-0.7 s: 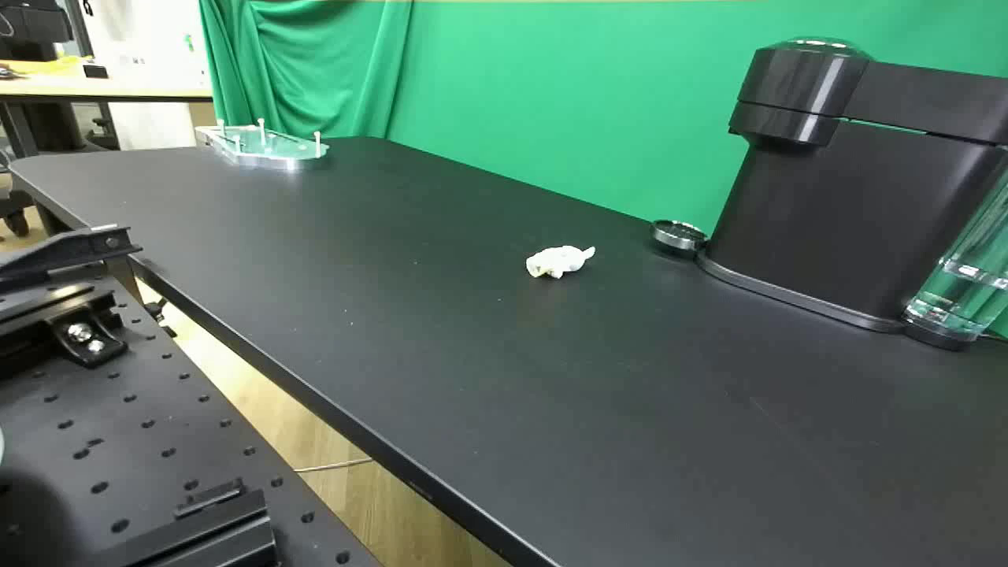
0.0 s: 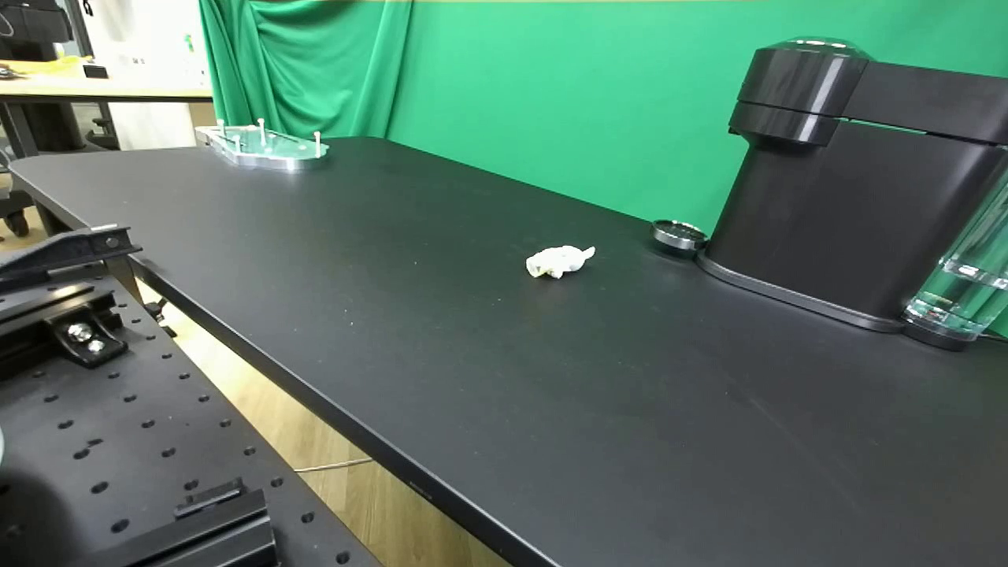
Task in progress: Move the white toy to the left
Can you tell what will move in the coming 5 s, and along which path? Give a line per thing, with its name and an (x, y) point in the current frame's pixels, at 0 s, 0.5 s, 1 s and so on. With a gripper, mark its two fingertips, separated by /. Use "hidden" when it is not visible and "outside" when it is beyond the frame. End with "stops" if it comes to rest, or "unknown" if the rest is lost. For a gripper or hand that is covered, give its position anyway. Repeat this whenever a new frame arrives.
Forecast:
gripper: outside outside outside outside outside (602, 59)/(524, 45) (644, 153)/(573, 133) (625, 205)/(562, 183) (606, 253)/(545, 227) (597, 273)/(539, 247) (579, 281)/(541, 263)

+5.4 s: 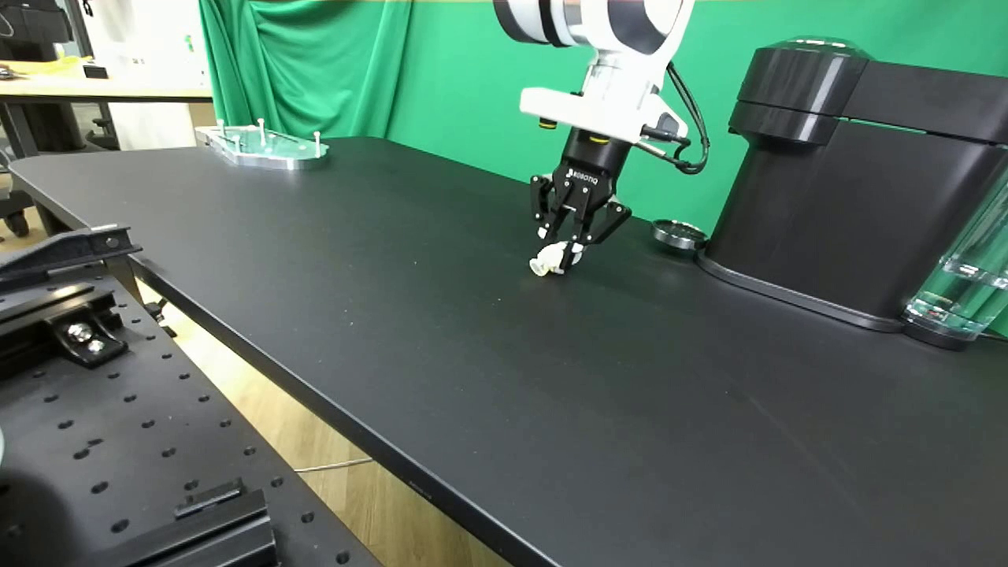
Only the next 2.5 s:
small white toy: (554, 258) (525, 243) (474, 224) (463, 228) stops
gripper: (563, 271)/(545, 262) (534, 253)/(517, 245) (482, 235)/(465, 228) (479, 241)/(449, 230) (488, 233)/(433, 217) (491, 206)/(434, 195)

